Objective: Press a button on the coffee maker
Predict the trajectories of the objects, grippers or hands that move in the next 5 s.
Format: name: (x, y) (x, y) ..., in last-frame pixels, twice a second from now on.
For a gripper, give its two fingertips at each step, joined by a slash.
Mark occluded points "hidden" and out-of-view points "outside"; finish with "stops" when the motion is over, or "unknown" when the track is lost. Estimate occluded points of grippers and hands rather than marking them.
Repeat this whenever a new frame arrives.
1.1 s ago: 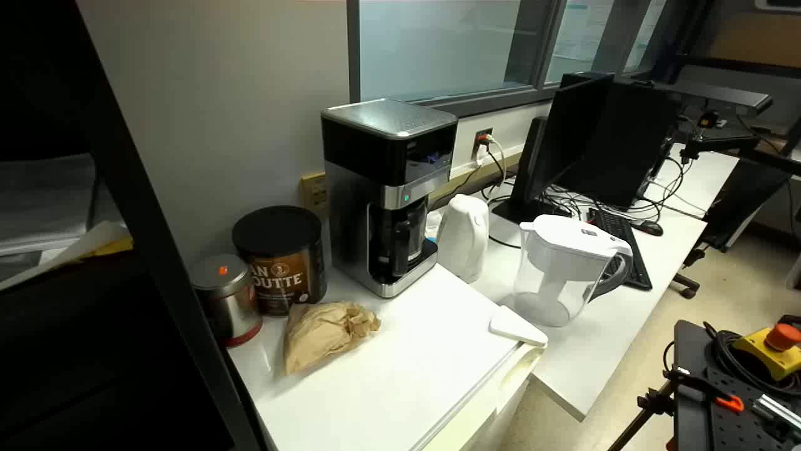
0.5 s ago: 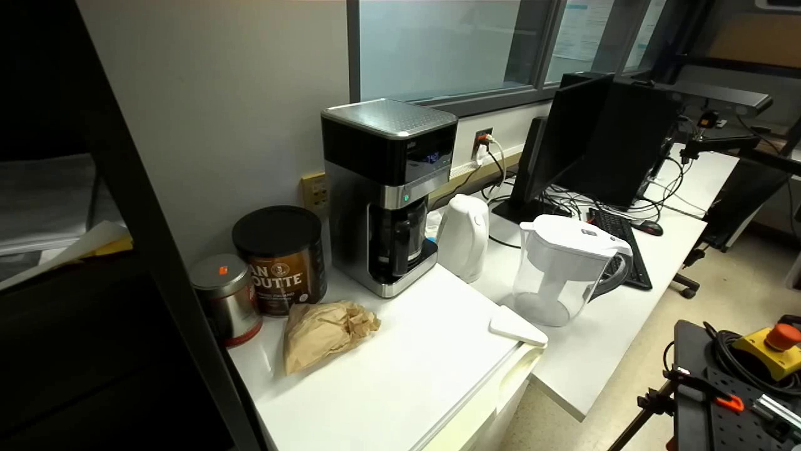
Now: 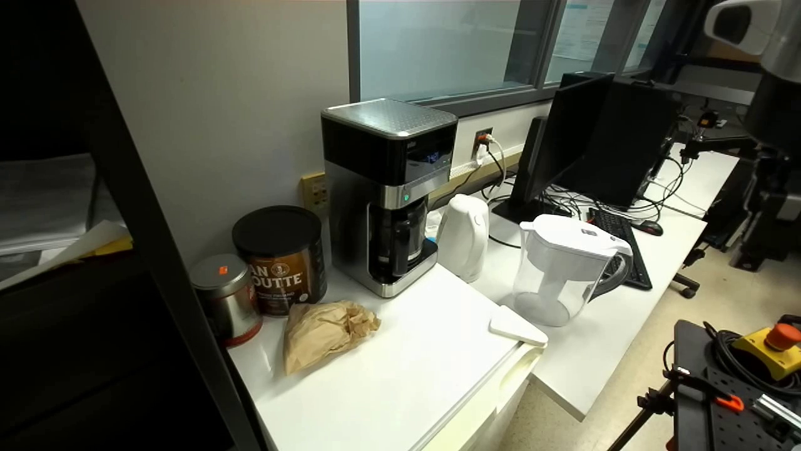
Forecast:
gripper: (753, 199)/(737, 259) (656, 200)/(651, 233) (591, 208)/(591, 210) (542, 201)/(542, 202) (505, 186)/(505, 187) (476, 175)/(476, 176) (457, 176)/(457, 176) (447, 175)/(447, 175) (447, 175)/(447, 176) (466, 180)/(466, 180) (501, 180)/(501, 181)

